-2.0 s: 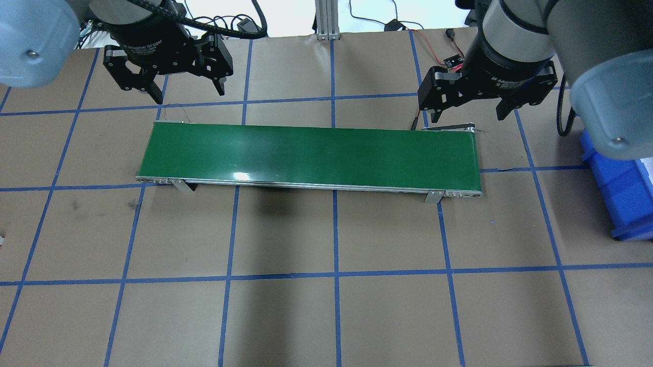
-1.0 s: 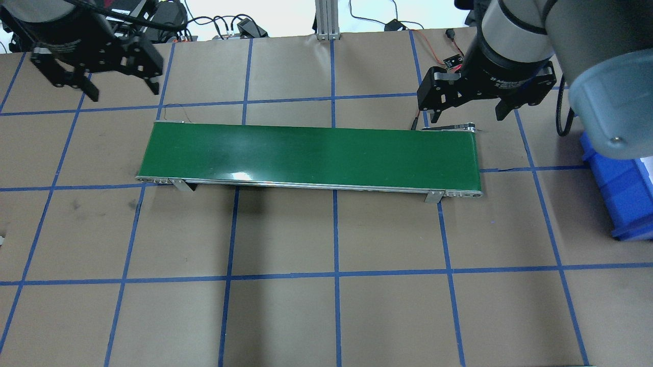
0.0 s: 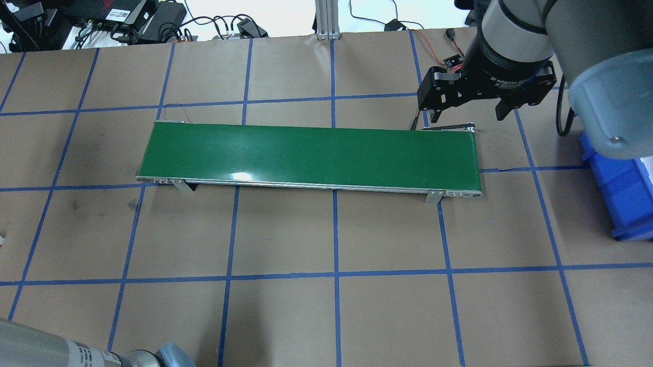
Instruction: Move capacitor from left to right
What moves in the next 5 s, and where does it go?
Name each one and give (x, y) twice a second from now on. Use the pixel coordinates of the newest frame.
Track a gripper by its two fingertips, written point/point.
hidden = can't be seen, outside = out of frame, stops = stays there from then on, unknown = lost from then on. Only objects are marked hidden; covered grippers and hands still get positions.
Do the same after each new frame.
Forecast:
dark cylindrical capacitor: hidden hidden hidden hidden hidden hidden hidden hidden (52, 135) (114, 137) (154, 139)
robot's left gripper: outside outside outside outside outside/(3, 202) outside/(5, 206) outside outside (42, 136)/(55, 137) (121, 128)/(134, 129) (148, 143)/(161, 143)

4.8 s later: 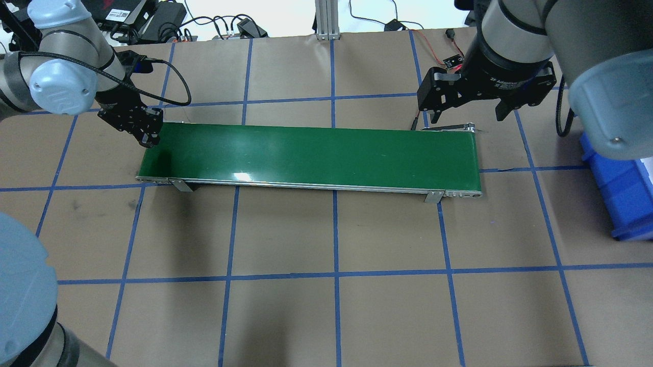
dark cylindrical capacitor: (149, 138) (159, 140) (169, 142) (179, 144) (191, 145) (210, 146) (231, 147) (249, 148) (266, 148) (283, 149) (301, 150)
robot's left gripper: (142, 140)/(155, 140) (155, 144)/(168, 144) (164, 146)/(176, 146) (172, 148)/(186, 147) (175, 132)/(210, 130) (181, 123)/(223, 121) (174, 113)/(224, 112) (173, 107)/(224, 105) (185, 107)/(235, 104) (176, 101)/(227, 100) (163, 98)/(215, 100)
robot's right gripper: (435, 117)/(495, 115) (436, 117)/(496, 115) (435, 117)/(495, 115) (435, 118)/(495, 115) (432, 123)/(488, 119) (421, 129)/(468, 125) (412, 147)/(452, 147) (404, 150)/(441, 152) (409, 150)/(444, 152) stops

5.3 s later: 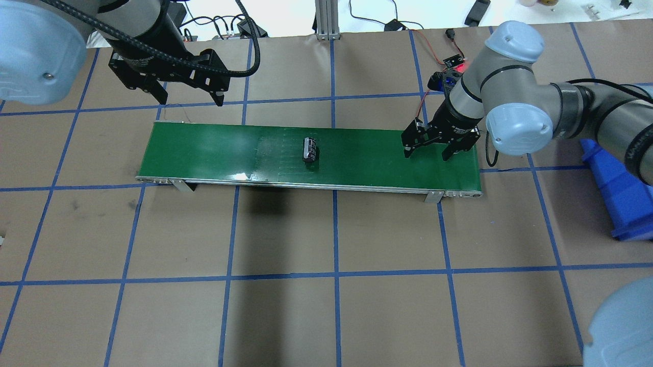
dark cylindrical capacitor: (310, 150) (320, 150) (340, 151) (362, 151) (380, 152) (396, 153) (411, 154) (431, 152) (449, 130) (496, 104) hidden
robot's right gripper: (409, 153)/(444, 156) (408, 154)/(443, 157) (407, 155)/(442, 159) (407, 155)/(441, 159) (407, 154)/(441, 157) (406, 150)/(441, 156) (407, 151)/(441, 157) (422, 154)/(437, 156) (454, 116)/(468, 115) (571, 95)/(587, 91) outside

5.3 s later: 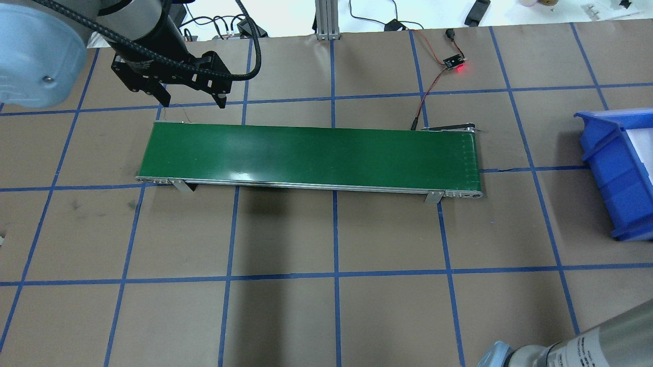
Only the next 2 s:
robot's right gripper: outside outside (652, 141)/outside (562, 113)/(610, 98) (457, 121)/(511, 112)

